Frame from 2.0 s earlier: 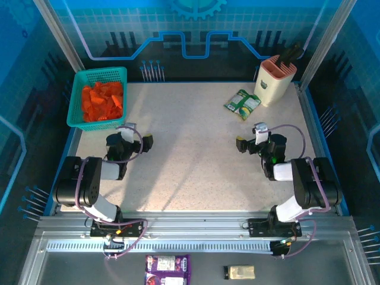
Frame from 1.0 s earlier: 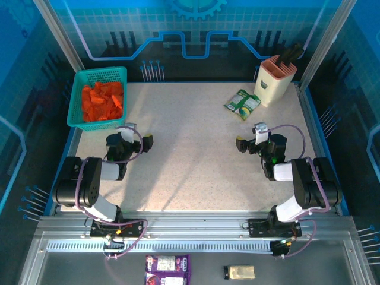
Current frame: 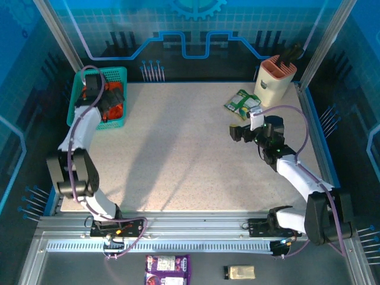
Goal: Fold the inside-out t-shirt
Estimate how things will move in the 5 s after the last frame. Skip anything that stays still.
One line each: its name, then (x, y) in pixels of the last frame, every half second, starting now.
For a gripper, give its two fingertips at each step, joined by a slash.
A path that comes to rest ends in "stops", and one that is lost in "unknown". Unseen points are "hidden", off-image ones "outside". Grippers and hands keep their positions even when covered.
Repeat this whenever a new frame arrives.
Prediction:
orange t-shirt: (102, 102) (102, 101) (104, 92) (106, 80) (121, 83) (186, 141) (211, 168) (214, 172) (208, 156) (201, 136) (192, 136)
robot's left gripper: (99, 104)/(116, 96) (108, 100)/(117, 94) (114, 98)/(114, 98) (104, 74)/(104, 74) (103, 19)/(103, 19) (198, 52)/(201, 53) (195, 126)/(204, 127) (167, 152)/(178, 152) (171, 157)/(175, 157) (154, 106)/(154, 106) (155, 48)/(155, 47)
robot's right gripper: (232, 125)/(250, 119) (225, 130)/(243, 122) (224, 130)/(243, 122) (224, 132)/(243, 123) (229, 126)/(249, 119) (248, 116)/(269, 117) (246, 131)/(263, 134) (241, 151)/(259, 152) (248, 150)/(253, 149) (263, 132)/(263, 132) (220, 145)/(222, 144)

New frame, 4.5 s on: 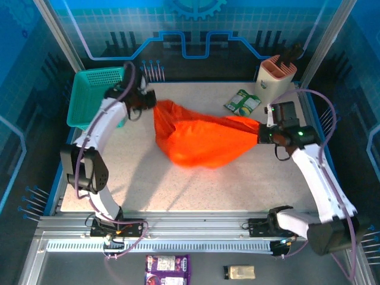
orange t-shirt: (201, 136) (192, 136) (184, 136) (182, 136) (182, 136) (182, 136) (183, 136) (184, 136) (187, 136) (189, 138) (188, 141)
robot's left gripper: (153, 104)/(153, 104) (155, 48)/(155, 48) (157, 93)/(164, 91) (176, 138)/(184, 138) (178, 148)/(186, 148) (184, 150)/(194, 150) (196, 151)/(207, 153) (198, 148)/(212, 153) (197, 151)/(198, 151) (199, 124)/(199, 124) (199, 124)/(200, 124)
robot's right gripper: (263, 132)/(264, 132) (218, 146)/(221, 145) (211, 151)/(221, 149) (220, 144)/(228, 148) (220, 138)/(225, 142) (221, 133)/(223, 134) (221, 133)/(221, 133) (215, 123)/(215, 123) (218, 117)/(218, 117) (227, 125)/(231, 127) (204, 169)/(204, 168)

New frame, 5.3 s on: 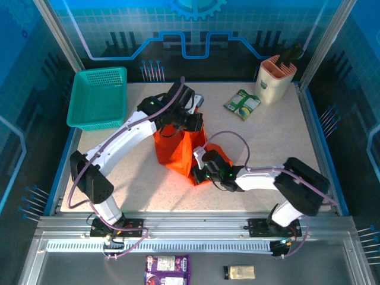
orange t-shirt: (188, 142) (190, 146) (205, 125) (204, 130) (203, 135) (200, 139) (197, 143) (193, 140) (197, 135) (199, 149) (199, 164)
robot's left gripper: (199, 126)/(200, 126) (203, 125)/(203, 126) (201, 109)/(201, 109) (195, 121)/(195, 121) (196, 123)/(196, 123) (185, 119)/(185, 119) (175, 118)/(175, 118) (170, 135)/(171, 135) (153, 149)/(154, 149) (145, 143)/(145, 143) (146, 148)/(158, 145)
robot's right gripper: (191, 168)/(191, 168) (180, 137)/(181, 137) (185, 120)/(191, 118) (188, 137)/(201, 134) (195, 148)/(213, 141) (206, 149)/(208, 148) (197, 152)/(197, 151) (194, 129)/(195, 128) (225, 115)/(226, 115) (242, 132)/(242, 133) (234, 151)/(250, 153)

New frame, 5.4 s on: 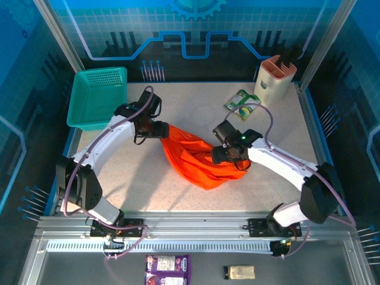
orange t-shirt: (201, 160) (206, 163) (210, 165) (197, 170) (196, 158) (197, 132) (192, 157) (191, 164) (191, 164) (193, 162) (198, 157)
robot's left gripper: (149, 133)/(164, 134) (154, 154)/(171, 156) (160, 160)/(174, 162) (188, 146)/(200, 150) (187, 144)/(187, 144) (135, 104)/(135, 104) (145, 159)/(150, 154) (157, 148)/(166, 146) (155, 158)/(164, 156) (150, 154)/(161, 152) (139, 164)/(147, 160)
robot's right gripper: (218, 158)/(235, 155) (234, 162)/(234, 162) (240, 150)/(240, 149) (228, 153)/(229, 153) (230, 147)/(231, 147) (246, 123)/(247, 123) (243, 150)/(255, 149) (196, 163)/(205, 161) (191, 171)/(201, 169) (198, 167)/(198, 167) (219, 142)/(220, 142)

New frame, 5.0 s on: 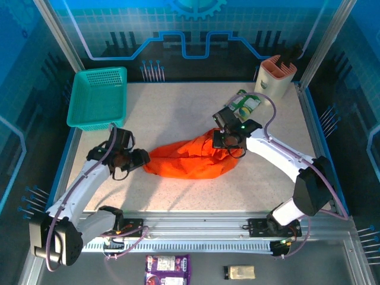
orange t-shirt: (198, 157) (199, 156) (191, 132) (191, 112) (200, 117) (207, 133) (215, 148) (218, 154) (210, 139) (212, 100) (191, 90)
robot's left gripper: (139, 164)/(147, 160) (147, 171)/(155, 167) (139, 142)/(139, 142) (96, 86)/(96, 86) (151, 109)/(152, 108) (163, 141)/(170, 138) (172, 138)/(179, 139) (174, 144)/(177, 145) (170, 119)/(170, 119) (133, 67)/(133, 67) (107, 33)/(107, 33)
robot's right gripper: (219, 142)/(219, 142) (222, 141)/(222, 141) (232, 118)/(232, 118) (289, 81)/(289, 82) (270, 111)/(270, 111) (268, 125)/(269, 125) (268, 126)/(268, 126) (268, 126)/(268, 127) (270, 120)/(270, 120) (304, 73)/(304, 73) (287, 74)/(287, 74)

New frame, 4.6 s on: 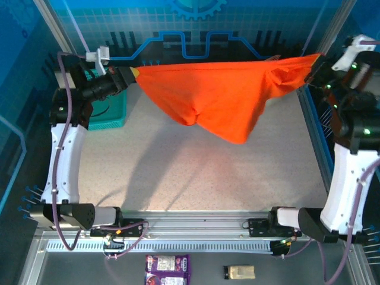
orange t-shirt: (218, 91) (185, 90) (202, 99) (207, 106) (208, 119) (210, 144) (212, 149) (212, 149) (212, 149) (214, 147) (217, 145)
robot's left gripper: (137, 72)/(137, 71) (116, 53)/(116, 53) (122, 59)/(122, 59) (118, 69)/(118, 69) (124, 61)/(124, 61) (154, 96)/(158, 93) (155, 138)/(162, 137) (162, 174)/(168, 173) (158, 176)/(164, 175) (157, 171)/(157, 171) (153, 146)/(153, 146)
robot's right gripper: (320, 59)/(321, 59) (293, 71)/(294, 71) (296, 74)/(297, 74) (305, 70)/(306, 70) (291, 58)/(291, 58) (255, 91)/(261, 92) (218, 129)/(225, 128) (200, 183)/(208, 180) (195, 191)/(207, 186) (206, 186)/(207, 186) (218, 172)/(219, 172)

